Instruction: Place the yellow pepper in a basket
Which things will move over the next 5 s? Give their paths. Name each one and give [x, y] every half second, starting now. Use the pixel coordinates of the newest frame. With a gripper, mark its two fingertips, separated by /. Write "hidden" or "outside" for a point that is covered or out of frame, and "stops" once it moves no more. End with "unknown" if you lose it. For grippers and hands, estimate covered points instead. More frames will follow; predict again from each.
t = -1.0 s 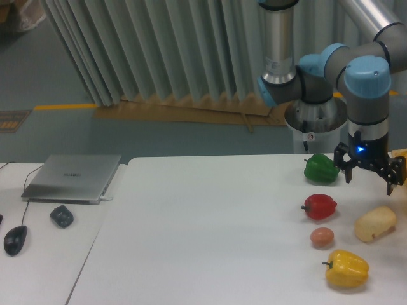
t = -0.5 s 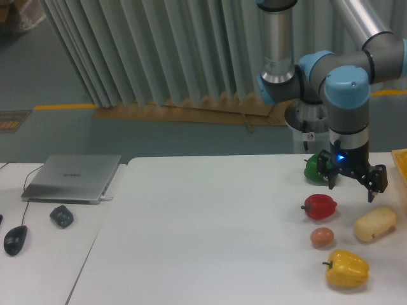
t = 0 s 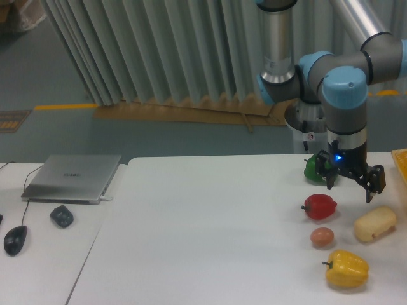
gripper: [368, 201]/[333, 189] [367, 202]/[332, 190] [366, 213]/[332, 201] [367, 218]/[332, 207] [362, 233]/[333, 215] [363, 245]/[339, 221] [366, 259]/[340, 234] [361, 270]/[337, 244] [362, 274]/[338, 248] [359, 277]/[336, 250] [351, 274]/[336, 257]

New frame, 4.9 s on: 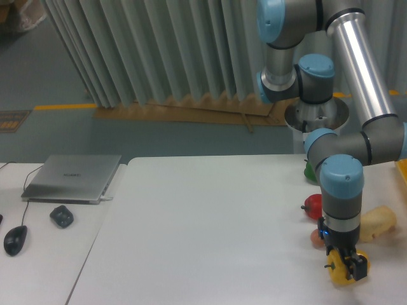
yellow bell pepper: [348, 267] [348, 261] [351, 243] [367, 216] [388, 195] [406, 181] hidden hidden hidden hidden hidden
gripper: [351, 274]/[336, 257] [352, 269]/[337, 253] [357, 248]/[340, 233] [370, 222]/[356, 206] [390, 206]/[378, 189] outside outside outside outside outside/[397, 160] [396, 200]/[373, 175]

